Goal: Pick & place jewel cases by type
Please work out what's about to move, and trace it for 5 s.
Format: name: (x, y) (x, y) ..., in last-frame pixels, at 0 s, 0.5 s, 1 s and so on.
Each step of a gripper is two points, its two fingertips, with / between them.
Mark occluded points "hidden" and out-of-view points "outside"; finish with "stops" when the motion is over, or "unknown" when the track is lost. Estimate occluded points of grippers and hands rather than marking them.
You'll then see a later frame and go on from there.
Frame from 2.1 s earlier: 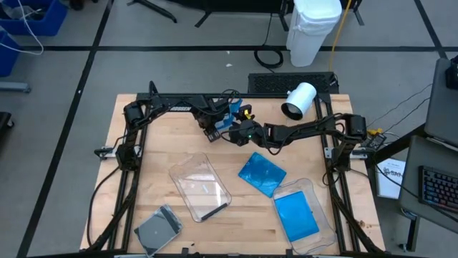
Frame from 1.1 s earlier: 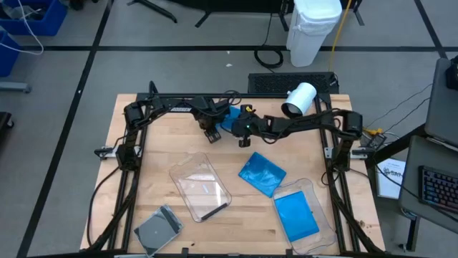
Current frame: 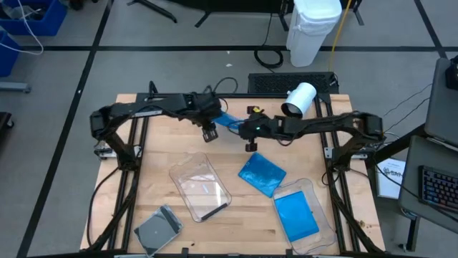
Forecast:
translucent blue jewel case: (228, 120) (247, 126) (266, 131) (275, 133) (275, 143) (292, 167) (290, 183) (288, 187) (300, 198) (303, 208) (306, 206)
robot's left gripper: (213, 121)/(215, 127) (201, 132)/(203, 138) (190, 143)/(190, 150) (181, 144)/(181, 150) stops
robot's right gripper: (238, 127)/(238, 126) (266, 128)/(266, 127) (285, 138)/(285, 137) (295, 141)/(295, 140) (296, 149)/(296, 148) (318, 170)/(317, 169) (313, 178)/(312, 177) (306, 185)/(305, 183) (314, 200)/(314, 199) (309, 205)/(309, 204) (302, 196)/(303, 195)

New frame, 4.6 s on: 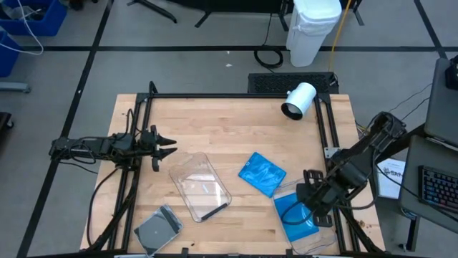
translucent blue jewel case: (303, 209) (306, 205) (304, 195) (310, 188) stops
clear plastic bin: (304, 216) (311, 210) (308, 197) (313, 188) stops
bright blue jewel case: (296, 216) (304, 208) (301, 196) (308, 188) stops
robot's right gripper: (307, 204)/(307, 202) (303, 194)/(303, 193) (303, 181)/(304, 179) (309, 184)/(309, 183) (307, 194)/(310, 186) (306, 195)/(309, 187) (301, 206)/(302, 197) (281, 221)/(277, 212) (271, 230)/(266, 221) (287, 197)/(284, 188) (295, 166)/(295, 156)

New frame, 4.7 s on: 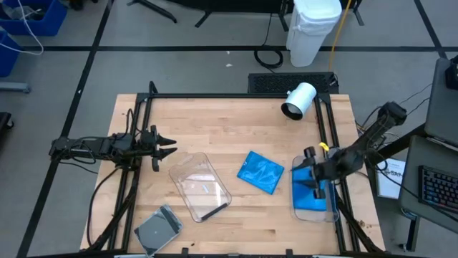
glossy blue jewel case: (260, 172) (260, 172) (260, 172) (260, 172) (259, 170) (252, 153) (247, 142) (247, 138) (245, 131) (244, 128) (242, 125)
robot's right gripper: (293, 181)/(291, 171) (291, 142)/(294, 135) (251, 141)/(251, 141) (258, 167)/(258, 167) (263, 172)/(263, 172) (257, 150)/(257, 150) (243, 158)/(243, 158) (263, 152)/(263, 152) (256, 129)/(256, 129) (244, 145)/(244, 145) (257, 147)/(257, 147)

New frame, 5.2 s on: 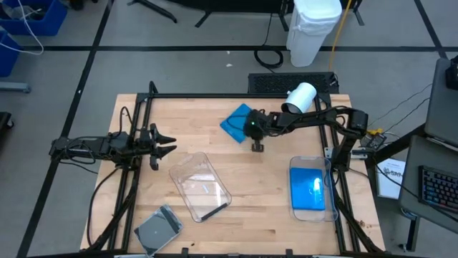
glossy blue jewel case: (242, 123) (238, 121) (240, 128) (247, 139) stops
robot's left gripper: (177, 140)/(178, 146) (177, 140)/(178, 146) (177, 140)/(178, 146) (177, 140)/(178, 146) (178, 140)/(178, 146) (199, 132)/(202, 138) (224, 131)/(225, 137) (227, 136)/(227, 137) (229, 140)/(229, 147) (229, 141)/(229, 149) (231, 143)/(231, 151)
robot's right gripper: (248, 134)/(248, 134) (235, 128)/(235, 128) (241, 146)/(241, 146) (248, 146)/(248, 146) (256, 147)/(256, 147) (258, 138)/(258, 138) (262, 138)/(262, 138) (266, 136)/(266, 136) (263, 143)/(264, 137) (260, 145)/(262, 137) (256, 143)/(258, 135)

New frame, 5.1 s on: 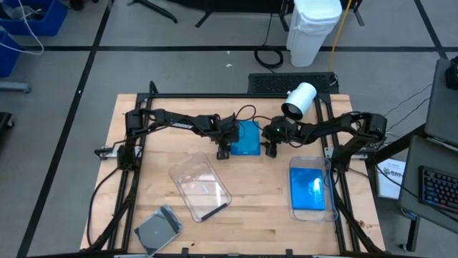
glossy blue jewel case: (245, 138) (246, 140) (259, 142) (271, 145) (273, 145) (273, 145) (267, 147) stops
robot's left gripper: (231, 143)/(231, 151) (230, 144)/(230, 151) (230, 144)/(230, 151) (233, 144)/(233, 151) (238, 143)/(239, 150) (241, 153)/(242, 160) (242, 153)/(242, 160) (237, 148)/(237, 155) stops
robot's right gripper: (256, 144)/(257, 136) (256, 148)/(257, 140) (251, 142)/(252, 134) (251, 144)/(251, 135) (277, 133)/(281, 125) (288, 132)/(293, 125) (278, 143)/(282, 136) (271, 150)/(273, 142) (282, 147)/(284, 140) (281, 145)/(283, 137) (287, 142)/(289, 134)

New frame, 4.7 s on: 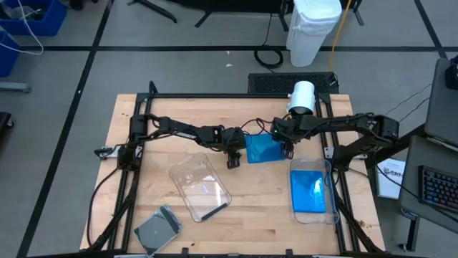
glossy blue jewel case: (266, 148) (266, 148) (262, 147) (259, 147) (256, 146) (256, 145) (256, 143) (254, 142) stops
robot's right gripper: (284, 145)/(285, 137) (284, 144)/(286, 137) (274, 145)/(275, 137) (273, 143)/(274, 135) (272, 142)/(273, 134) (266, 146)/(267, 137) (261, 147)/(262, 138) (259, 140)/(260, 130) (258, 138)/(259, 129) (257, 140)/(257, 131) (257, 141)/(256, 132)

